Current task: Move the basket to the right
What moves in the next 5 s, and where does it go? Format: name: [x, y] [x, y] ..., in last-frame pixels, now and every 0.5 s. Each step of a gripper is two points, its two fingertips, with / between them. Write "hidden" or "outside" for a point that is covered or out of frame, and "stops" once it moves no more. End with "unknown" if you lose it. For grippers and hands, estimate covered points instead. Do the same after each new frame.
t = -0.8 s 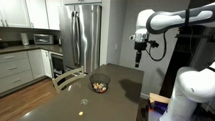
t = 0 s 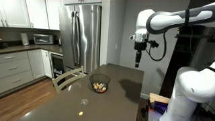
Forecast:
black wire mesh basket with candies: [100, 83] [100, 83] [100, 83] [100, 83] [100, 83] [100, 83] [101, 84] [102, 84] [103, 78] [108, 75] [113, 74]
gripper: [138, 63]/[137, 67] [130, 63]/[129, 67] [116, 68]/[114, 73] [108, 74]/[106, 79] [105, 80]/[102, 86] [103, 87]/[101, 92] [102, 90]/[102, 93] [100, 89]/[100, 90] [101, 84]/[100, 84] [105, 79]/[105, 79] [110, 78]/[110, 79]

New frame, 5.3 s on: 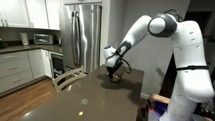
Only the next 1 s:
gripper: [112, 78]/[111, 79] [112, 75]/[109, 78] [109, 68]/[104, 74]

